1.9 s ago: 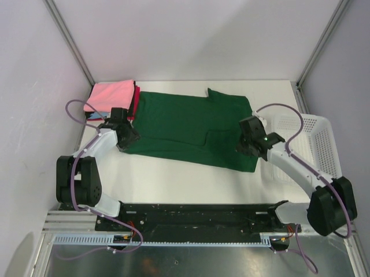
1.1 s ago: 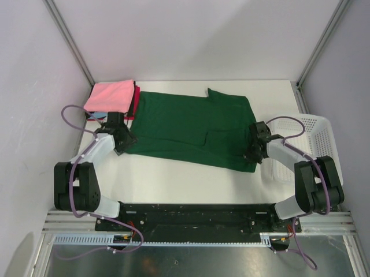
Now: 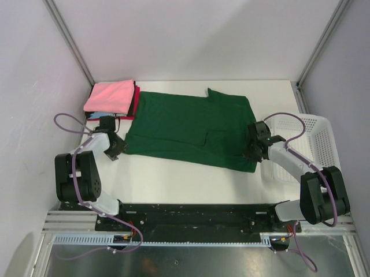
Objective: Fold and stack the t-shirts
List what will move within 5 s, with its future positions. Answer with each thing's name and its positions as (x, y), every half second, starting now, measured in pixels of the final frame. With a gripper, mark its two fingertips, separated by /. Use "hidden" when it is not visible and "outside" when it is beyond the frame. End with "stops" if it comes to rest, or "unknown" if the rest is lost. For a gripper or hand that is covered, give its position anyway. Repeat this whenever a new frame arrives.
dark green t-shirt: (193, 129) (193, 129) (193, 129) (192, 130) (191, 130) (190, 130) (189, 131) (189, 135) (190, 145) (190, 154) (190, 155)
robot's left gripper: (118, 158)/(124, 151) (117, 156)/(123, 150) (118, 155)/(124, 149) (119, 152)/(122, 149) (115, 149)/(115, 149) (115, 149)/(115, 149) (115, 149)/(115, 149) (116, 152)/(116, 152) (113, 164)/(113, 164) (106, 173)/(115, 163) (128, 119)/(137, 113)
robot's right gripper: (245, 158)/(247, 159) (244, 161)/(246, 161) (244, 161)/(245, 162) (243, 163)/(246, 165) (242, 173)/(247, 175) (243, 175)/(251, 178) (243, 173)/(249, 176) (247, 175)/(247, 175) (249, 190)/(249, 190) (246, 192)/(253, 196) (236, 167)/(243, 171)

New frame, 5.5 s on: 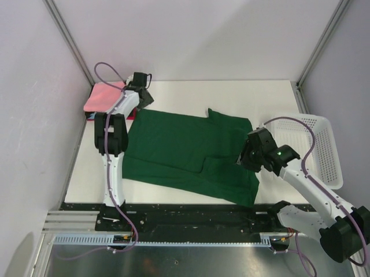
robot's left gripper: (142, 108)/(149, 104) (133, 110)/(139, 105) (136, 109)/(140, 105) (138, 108)/(143, 105) (140, 109)/(144, 105) (141, 112)/(144, 108) (141, 111)/(141, 111) (141, 112)/(141, 112) (140, 113)/(140, 113) (136, 107)/(142, 104) (138, 110)/(143, 107)

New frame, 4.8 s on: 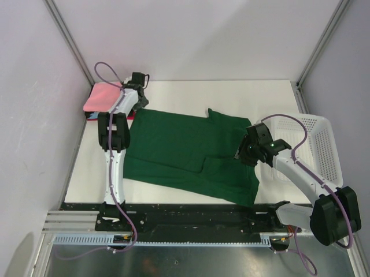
robot's left gripper: (138, 110)/(143, 107) (139, 110)/(141, 108) (140, 109)/(140, 109) (140, 106)/(140, 106) (141, 107)/(141, 107) (141, 107)/(141, 107) (141, 106)/(141, 106) (141, 104)/(141, 104) stops
robot's right gripper: (234, 158)/(241, 161) (233, 159)/(240, 162) (233, 156)/(240, 159) (239, 122)/(246, 126) (249, 119)/(255, 123) (248, 119)/(252, 121) (250, 119)/(250, 119) (247, 115)/(253, 118) (244, 116)/(248, 119) (246, 118)/(246, 118) (252, 110)/(252, 110)

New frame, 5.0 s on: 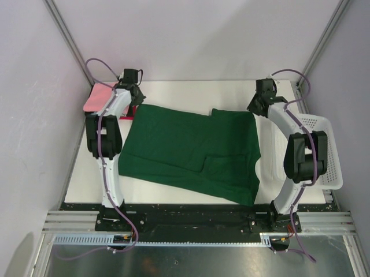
dark green t-shirt: (191, 152) (190, 159) (189, 163) stops
robot's left gripper: (140, 103)/(140, 103) (134, 117)/(134, 117) (129, 133)/(135, 129) (130, 133)/(134, 130) (130, 137)/(134, 134) (128, 140)/(132, 137) (129, 138)/(132, 136) (131, 134)/(131, 134) (128, 131)/(128, 131) (122, 130)/(122, 130) (122, 137)/(122, 137)
robot's right gripper: (252, 110)/(252, 110) (248, 130)/(248, 130) (244, 163)/(244, 163) (242, 163)/(242, 163) (242, 163)/(242, 163) (241, 162)/(241, 162) (241, 162)/(241, 162) (242, 162)/(242, 162) (246, 159)/(246, 159) (248, 160)/(248, 160) (245, 167)/(245, 167)

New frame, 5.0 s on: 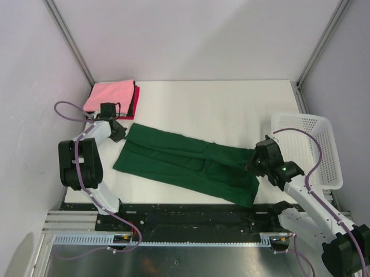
robot's left gripper: (122, 137)/(122, 137) (120, 136)/(120, 136) (120, 141)/(120, 141) (120, 144)/(120, 144) (128, 130)/(137, 124) (194, 140)/(202, 140) (209, 146)/(216, 147) (211, 148)/(217, 149) (215, 149)/(215, 149) (214, 147)/(214, 147) (205, 157)/(205, 157)
robot's right gripper: (245, 166)/(245, 166) (247, 167)/(247, 167) (246, 170)/(246, 170) (245, 177)/(245, 177) (240, 163)/(248, 167) (245, 159)/(251, 163) (246, 159)/(251, 162) (246, 160)/(251, 163) (248, 160)/(248, 160) (247, 156)/(247, 156) (242, 164)/(242, 164)

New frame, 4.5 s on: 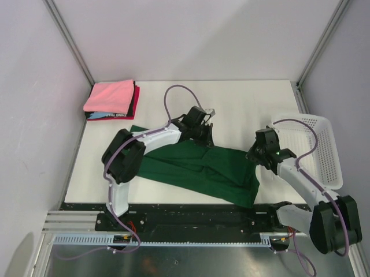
dark green t-shirt: (188, 165) (188, 165) (188, 165) (188, 165) (188, 165) (188, 165) (188, 165) (188, 165) (189, 166) (189, 165) (187, 157)
robot's left gripper: (214, 147)/(214, 147) (205, 157)/(205, 157) (202, 162)/(202, 162) (200, 167)/(200, 167) (197, 168)/(197, 168) (196, 166)/(196, 166) (192, 164)/(198, 166) (199, 161)/(202, 162) (194, 160)/(198, 160) (191, 159)/(194, 159) (187, 156)/(190, 157)
robot's right gripper: (247, 156)/(247, 156) (242, 164)/(242, 164) (237, 176)/(237, 176) (239, 185)/(239, 185) (237, 186)/(237, 186) (234, 189)/(234, 189) (235, 187)/(239, 189) (237, 184)/(239, 185) (233, 195)/(237, 197) (231, 195)/(234, 197) (237, 175)/(240, 177)

